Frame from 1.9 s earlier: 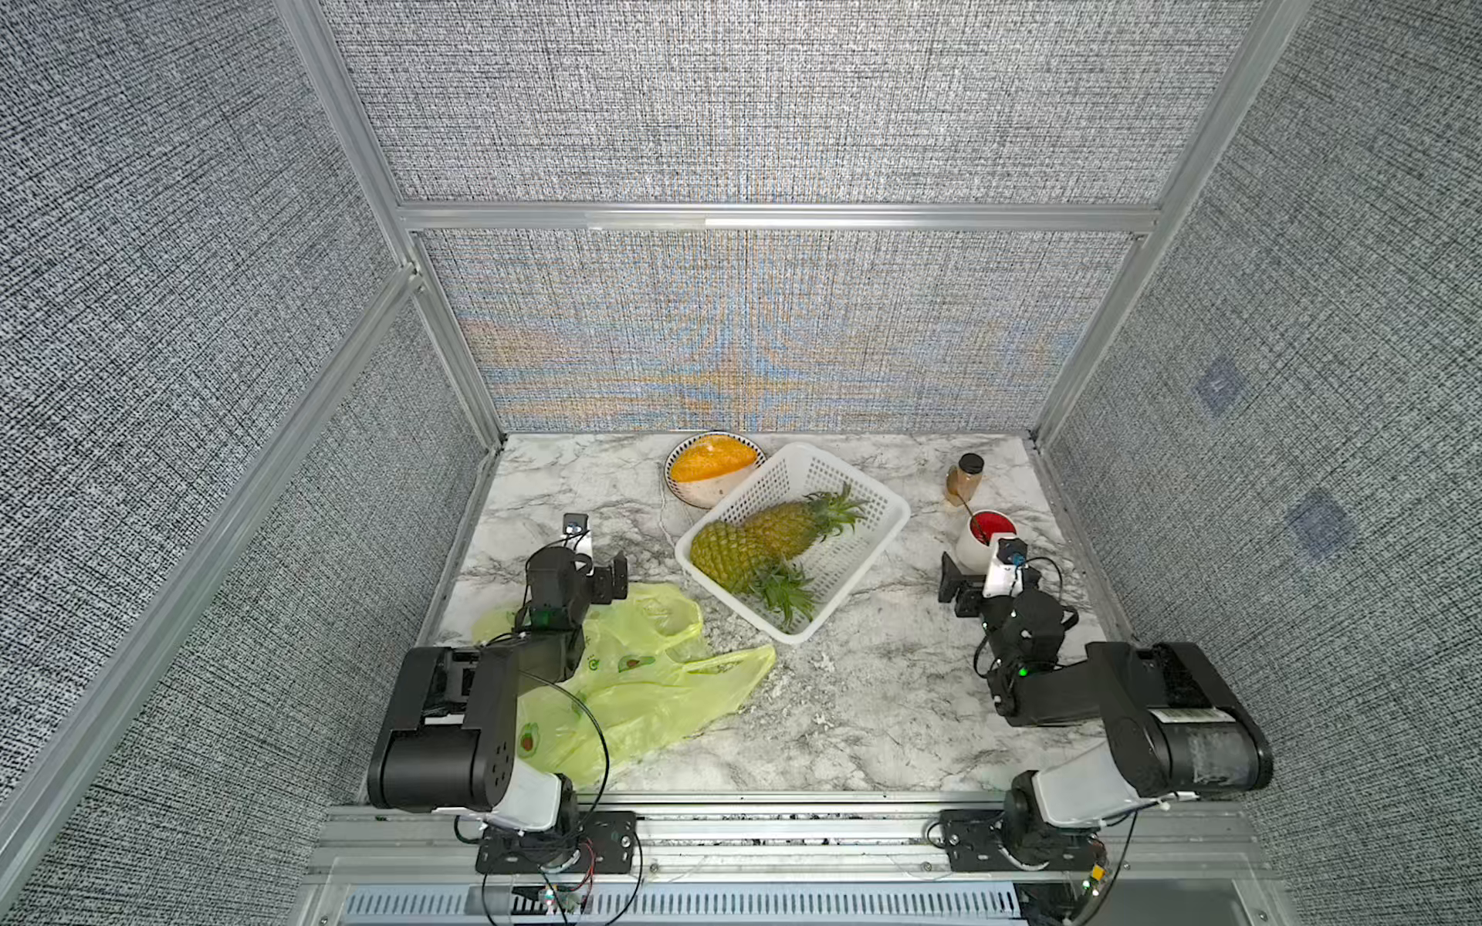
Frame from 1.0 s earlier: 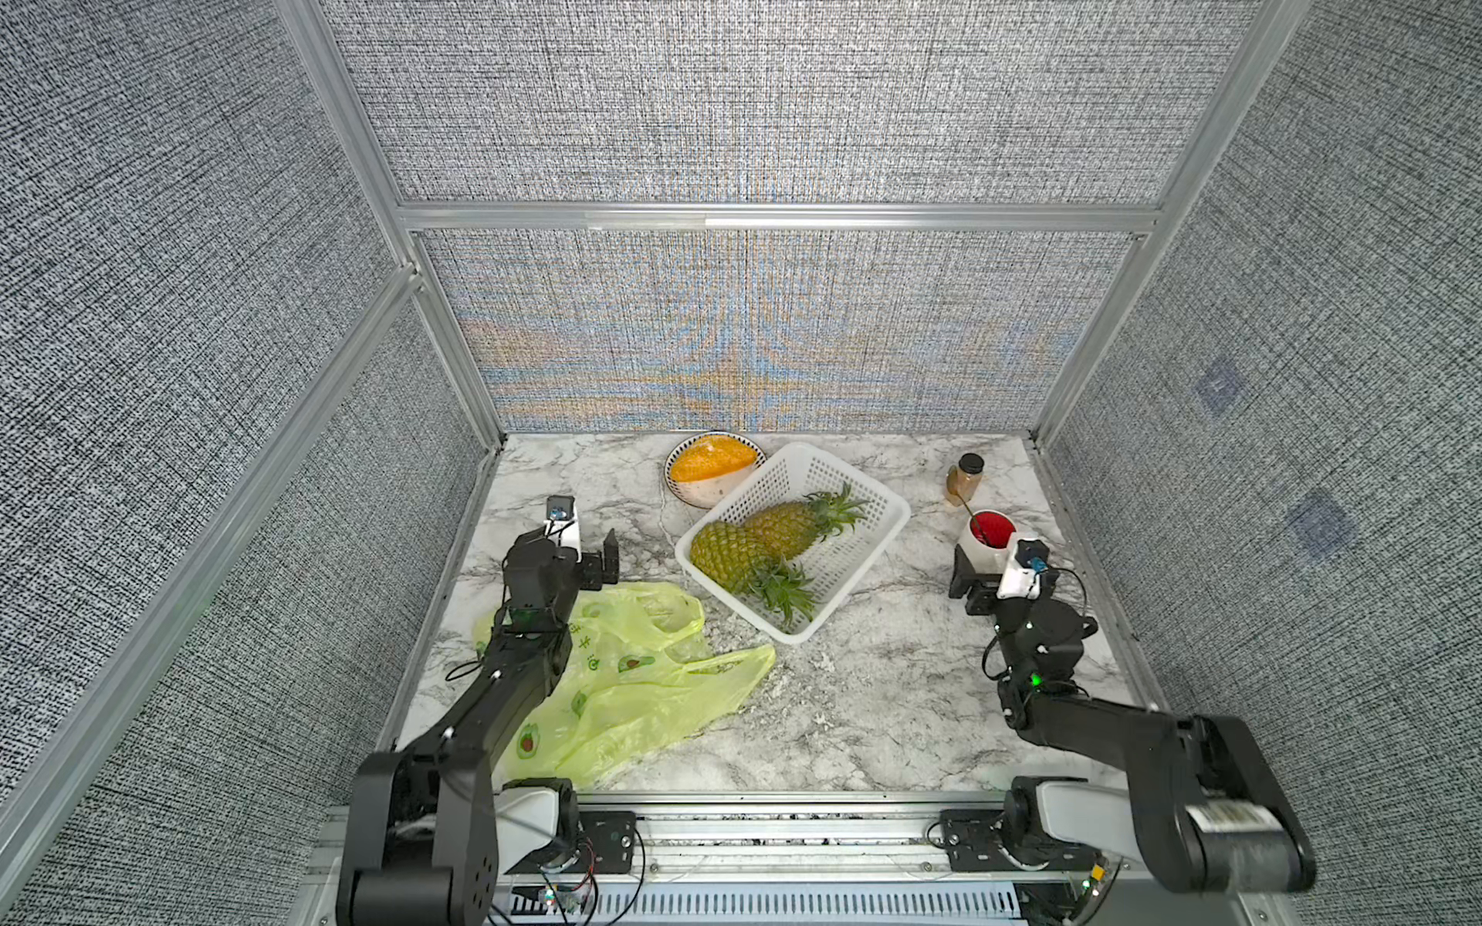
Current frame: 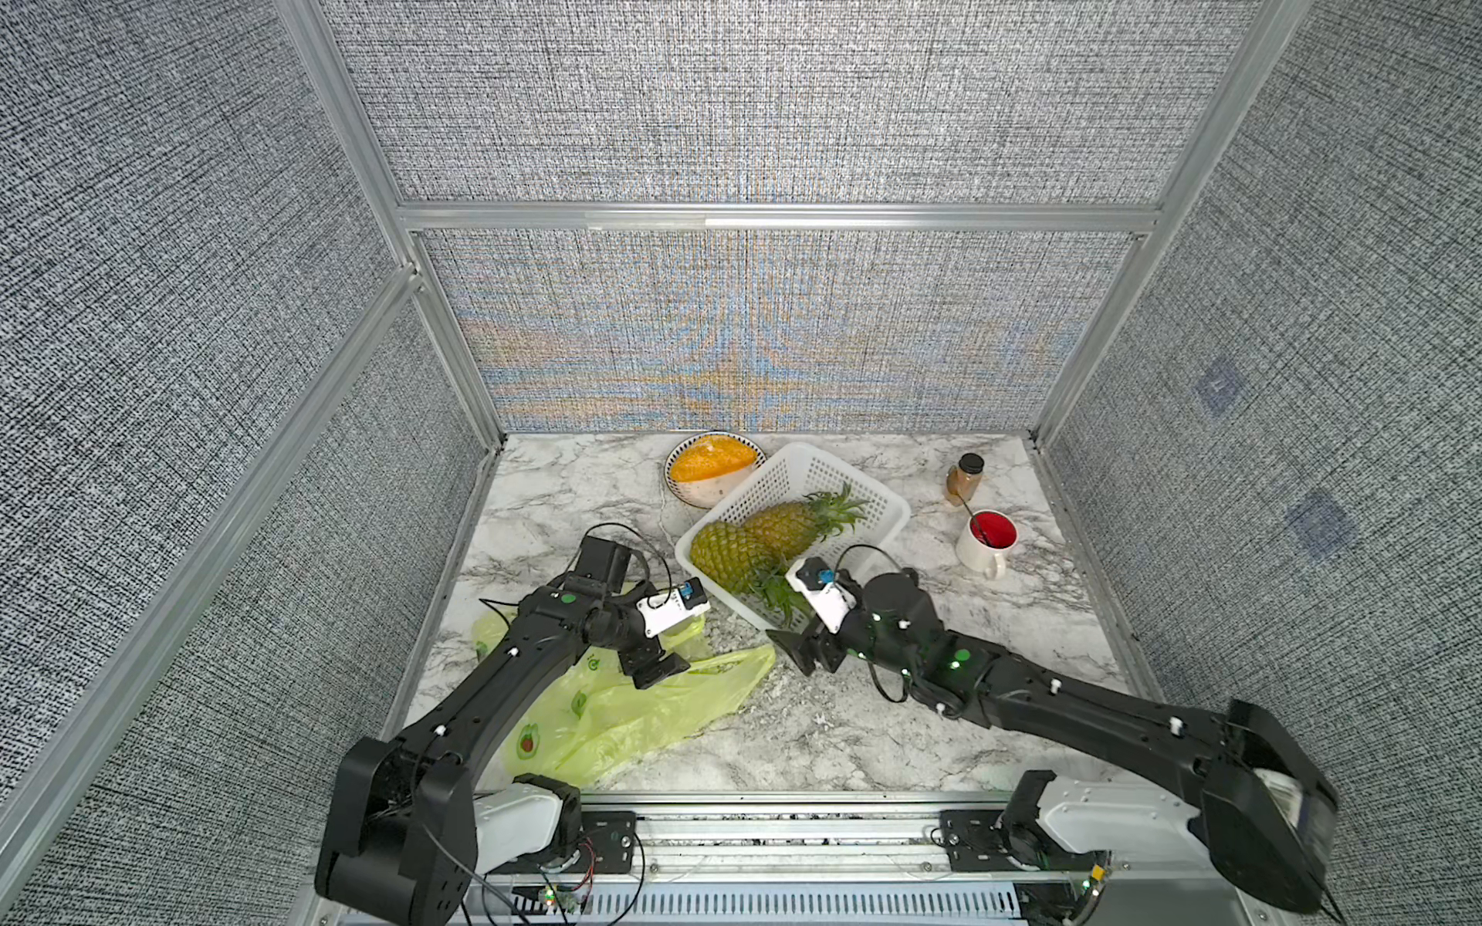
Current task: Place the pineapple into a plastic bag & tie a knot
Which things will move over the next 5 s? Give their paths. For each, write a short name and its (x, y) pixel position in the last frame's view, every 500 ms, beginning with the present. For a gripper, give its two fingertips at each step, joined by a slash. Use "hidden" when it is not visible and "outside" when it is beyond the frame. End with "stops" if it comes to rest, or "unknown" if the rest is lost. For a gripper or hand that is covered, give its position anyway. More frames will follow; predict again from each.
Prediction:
green plastic bag: (607, 683) (595, 674) (608, 672) (629, 674) (643, 668) (646, 637) (640, 612) (642, 610) (645, 607) (634, 582) (629, 584)
pineapple: (746, 565) (743, 553) (753, 540) stops
pineapple: (799, 523) (794, 509) (799, 496) stops
white plastic basket: (792, 539) (787, 523) (794, 512) stops
robot's left gripper: (668, 615)/(686, 666) (664, 609)/(673, 637) (668, 586)/(669, 588) (671, 567)/(672, 568) (672, 544)/(673, 545) (617, 470)/(665, 498) (512, 468)/(593, 455) (623, 607)/(665, 583) (660, 596)/(687, 575) (631, 568)/(639, 563) (603, 570)/(605, 570)
robot's right gripper: (768, 630)/(803, 584) (748, 600)/(784, 560) (751, 566)/(794, 524) (732, 587)/(757, 537) (702, 620)/(714, 591) (699, 581)/(699, 580) (678, 548)/(679, 548) (681, 546)/(681, 546) (673, 548)/(673, 548) (677, 547)/(678, 547) (684, 558)/(685, 558)

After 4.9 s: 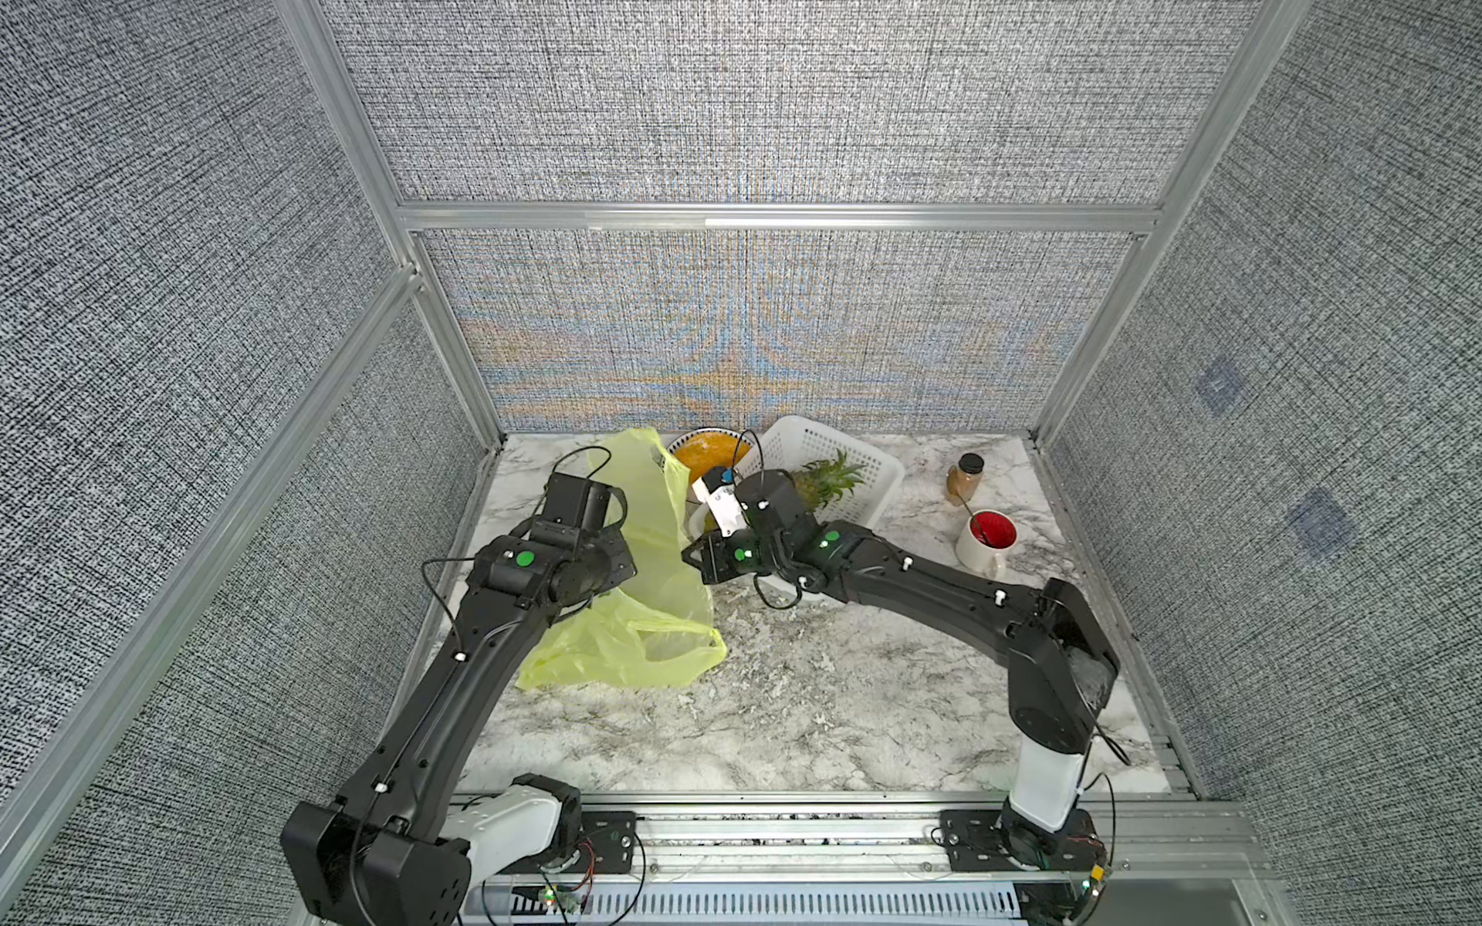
green plastic bag: (630, 579) (623, 603) (620, 589) (624, 591) (636, 603) (644, 602) (645, 603) (642, 610) stops
pineapple: (757, 532) (757, 532) (757, 532) (759, 533) (763, 535) (765, 535) (768, 535) (773, 506) (765, 516) (732, 570) (697, 609)
robot's left gripper: (609, 565)/(610, 564) (607, 588)/(619, 585) (618, 595)/(656, 582) (611, 568)/(614, 567) (621, 591)/(622, 590) (629, 585)/(630, 585) (628, 588)/(629, 588) (626, 600)/(627, 599) (631, 598)/(631, 598) (634, 601)/(634, 601) (644, 601)/(645, 601)
robot's right gripper: (683, 555)/(684, 555) (672, 566)/(673, 566) (660, 561)/(661, 561) (703, 568)/(704, 567) (737, 532)/(766, 518) (775, 544)/(808, 518) (775, 571)/(801, 543) (790, 536)/(796, 529) (811, 516)/(822, 507) (768, 634)/(777, 621) (722, 639)/(730, 626)

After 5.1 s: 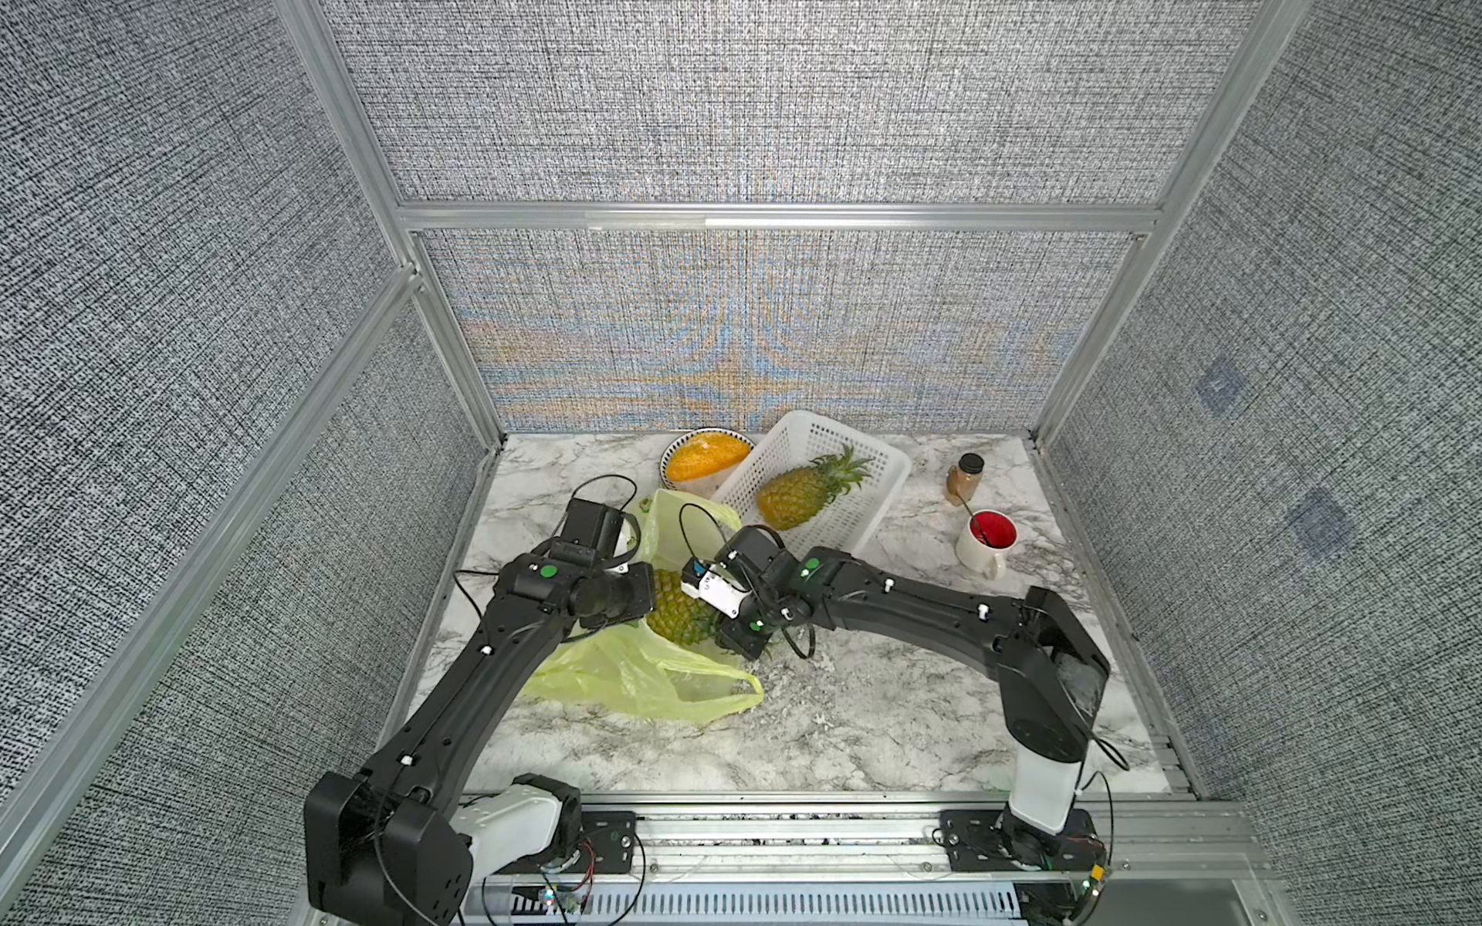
green plastic bag: (651, 620) (653, 622) (657, 623) (661, 625) (669, 623) (678, 620) (686, 617) (685, 617) (681, 619) (675, 623) (664, 625)
pineapple: (695, 611) (697, 629) (697, 636) (697, 637) (699, 644) stops
white plastic basket: (808, 498) (808, 498) (808, 498) (808, 498) (808, 498) (808, 498) (808, 498) (802, 499) (795, 501) (787, 513) (785, 527)
robot's left gripper: (647, 600)/(647, 600) (653, 613)/(654, 613) (654, 616)/(654, 616) (660, 608)/(661, 608) (660, 613)/(661, 613) (660, 615)/(661, 615) (670, 610)/(671, 610) stops
robot's right gripper: (719, 641)/(727, 628) (712, 669)/(722, 651) (719, 672)/(728, 651) (700, 650)/(705, 638) (692, 685)/(704, 661) (716, 656)/(739, 605) (811, 501)/(841, 468) (849, 476)/(862, 427) (835, 497)/(834, 450) (821, 502)/(819, 483) (829, 509)/(829, 499)

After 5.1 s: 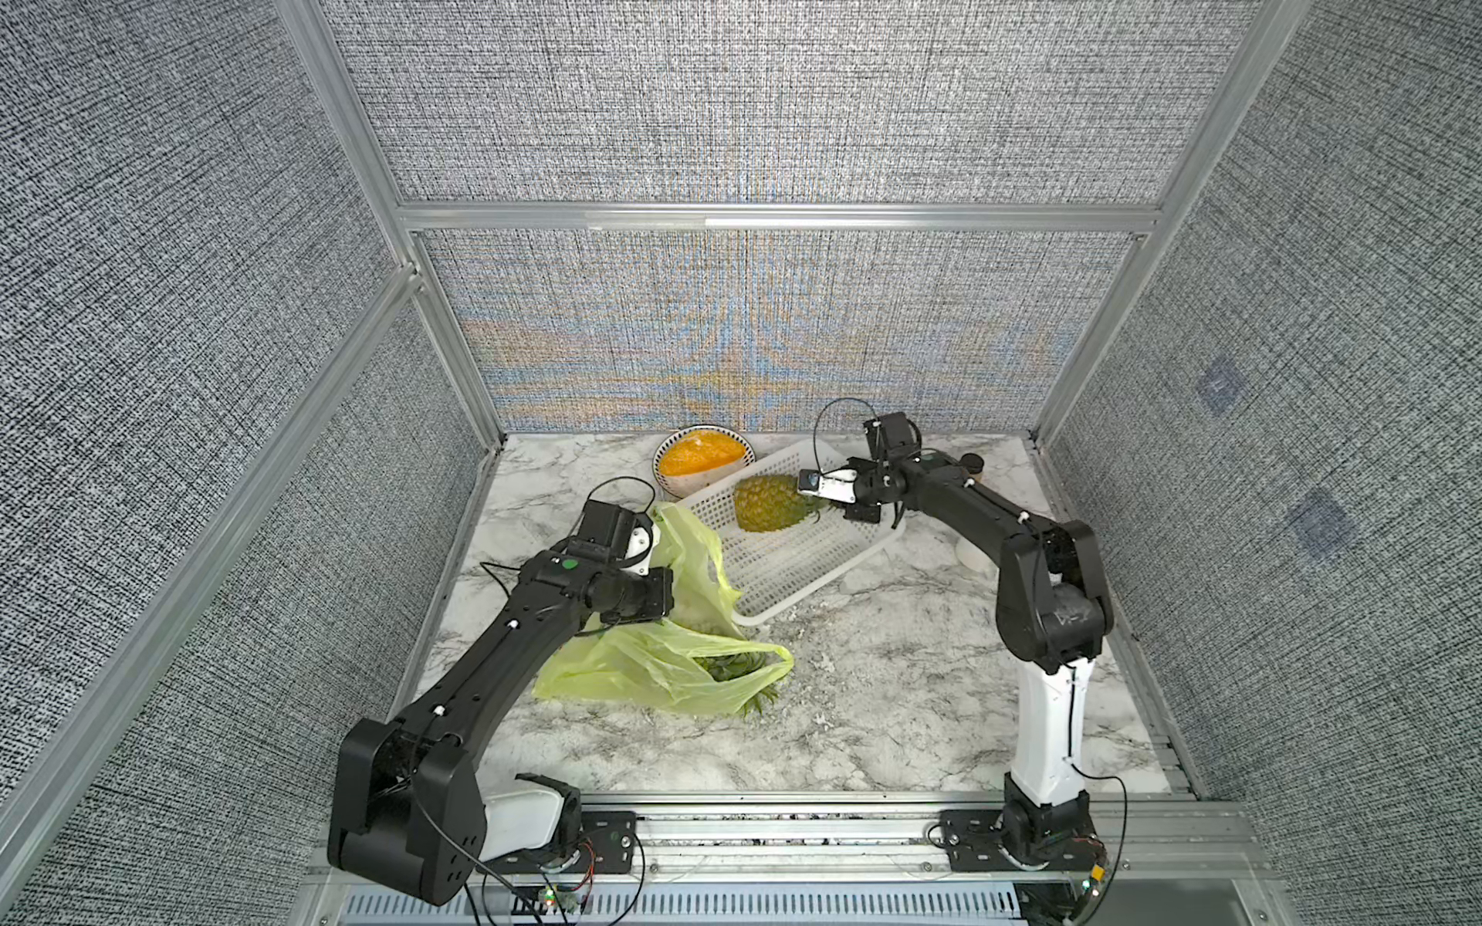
pineapple: (787, 500) (792, 449) (751, 528) (727, 596) (721, 614) (722, 588) (704, 590) (699, 593) (706, 595) (716, 587) (716, 587)
white plastic basket: (785, 528) (787, 528) (787, 528) (787, 528) (795, 519) (829, 482) stops
robot's right gripper: (832, 501)/(833, 492) (832, 483)/(837, 475) (801, 545)/(809, 538) (780, 654)/(788, 648) (771, 647)/(780, 642) (756, 629)/(765, 623) (727, 616)/(733, 607) (705, 612)/(712, 596) (717, 607)/(747, 562) (726, 647)/(760, 642) (730, 647)/(739, 648)

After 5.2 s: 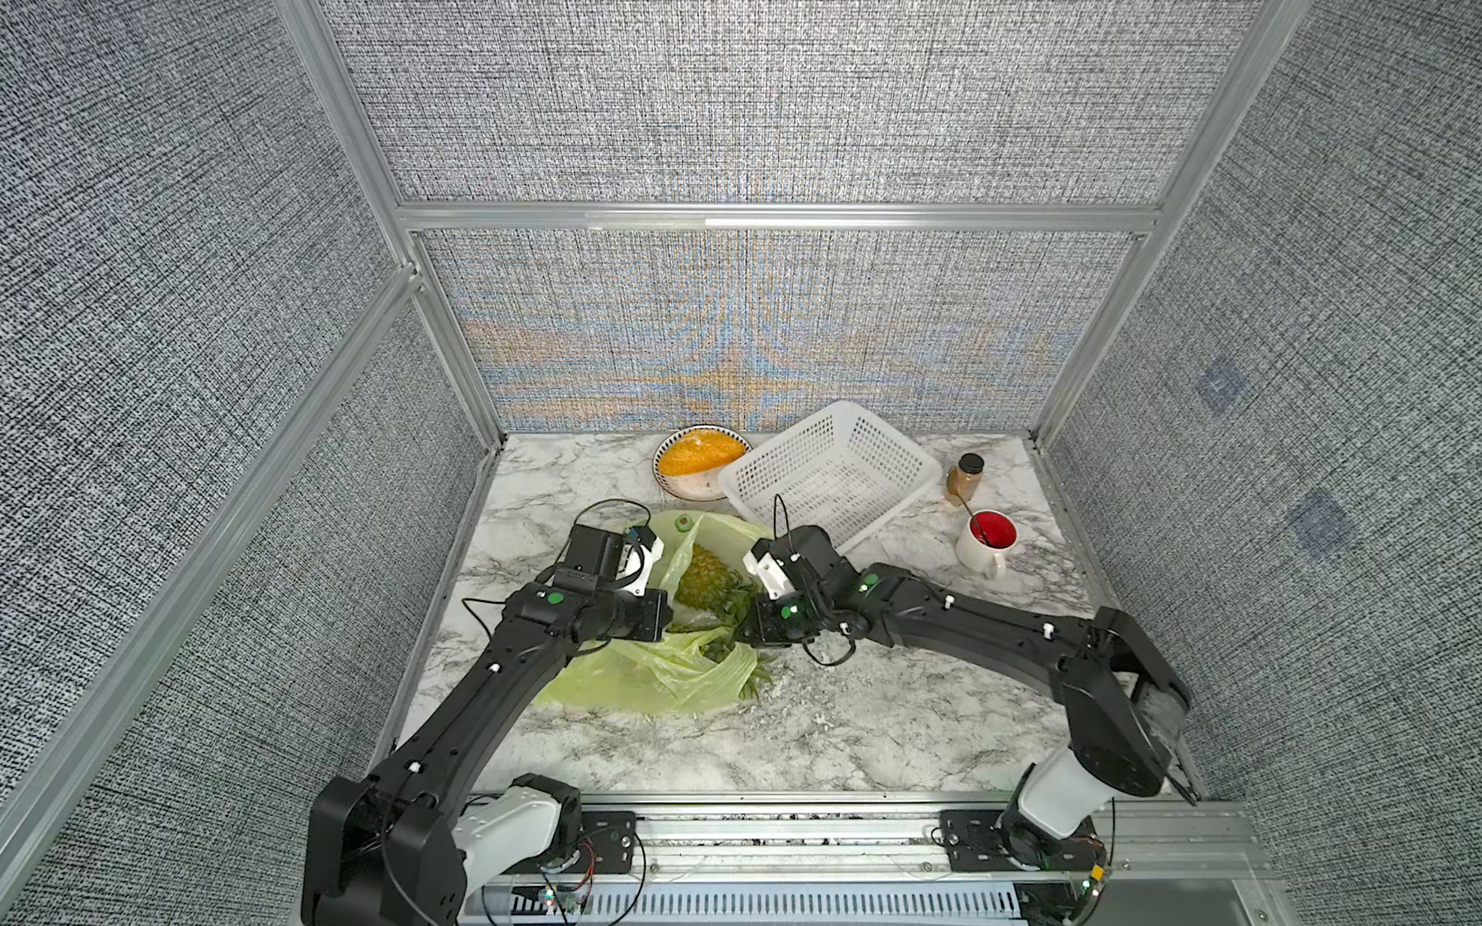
green plastic bag: (665, 620) (670, 615) (671, 610) (673, 607) (674, 611) (723, 609) (765, 621) (773, 633) (772, 633) (773, 623) (786, 611)
pineapple: (697, 648) (697, 648) (697, 648) (697, 648) (700, 644) (720, 634) (745, 640) (755, 648) (755, 648) (760, 643) (769, 634)
pineapple: (716, 588) (716, 588) (716, 588) (716, 588) (716, 589) (739, 596) (769, 616) (780, 631) (780, 632) (786, 627) (794, 620)
robot's left gripper: (667, 615)/(672, 615) (691, 602)/(715, 614) (729, 652)/(758, 669) (734, 665)/(744, 671) (737, 667)/(737, 668) (709, 604)/(710, 605) (692, 579)/(693, 580) (689, 601)/(715, 619) (679, 594)/(711, 603) (686, 566)/(688, 566) (713, 545)/(714, 546)
robot's right gripper: (735, 636)/(736, 636) (757, 625)/(762, 625) (815, 598)/(823, 599) (815, 571)/(839, 570) (772, 547)/(783, 532) (808, 475)/(809, 475) (833, 472)/(834, 472) (835, 497)/(835, 496) (832, 497)/(833, 497) (835, 500)/(835, 499) (828, 509)/(829, 508)

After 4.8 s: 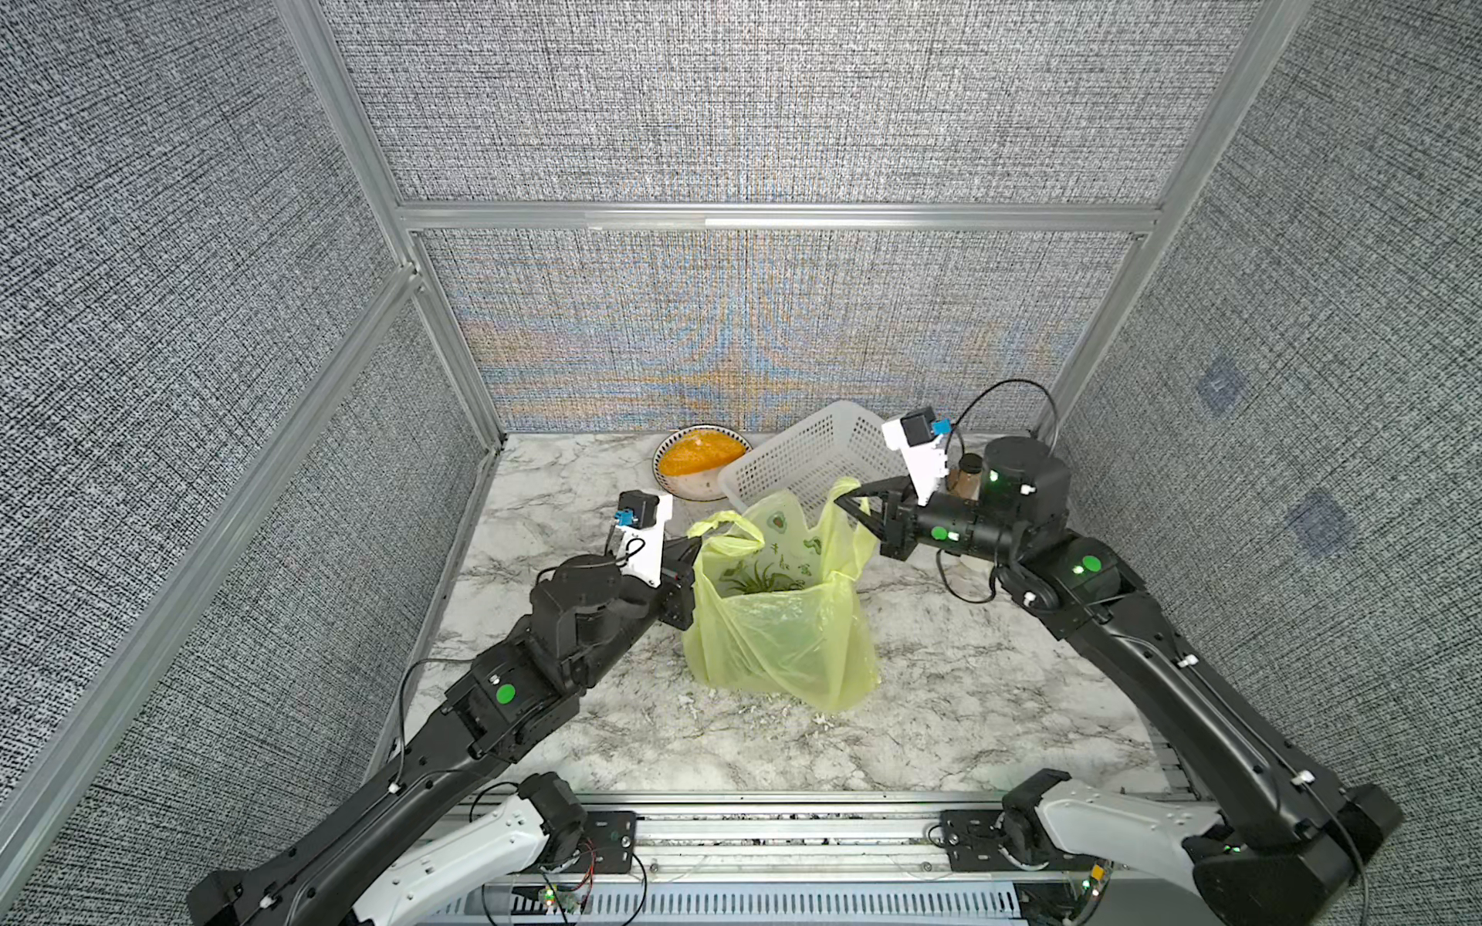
robot's left gripper: (698, 538)/(698, 538) (730, 555)/(731, 555) (742, 561)/(742, 562) (748, 569)/(749, 569) (720, 541)/(756, 578) (746, 516)/(779, 557) (760, 513)/(774, 555) (784, 535)/(784, 570) (798, 550)/(796, 565) (790, 571)/(790, 572) (793, 570)/(793, 570)
robot's right gripper: (836, 495)/(836, 494) (835, 457)/(880, 427) (767, 564)/(782, 513) (769, 542)/(771, 531) (786, 509)/(786, 508) (789, 523)/(790, 522) (788, 524)/(788, 523) (781, 533)/(781, 531) (779, 542)/(779, 541) (811, 506)/(832, 454) (802, 531)/(828, 472)

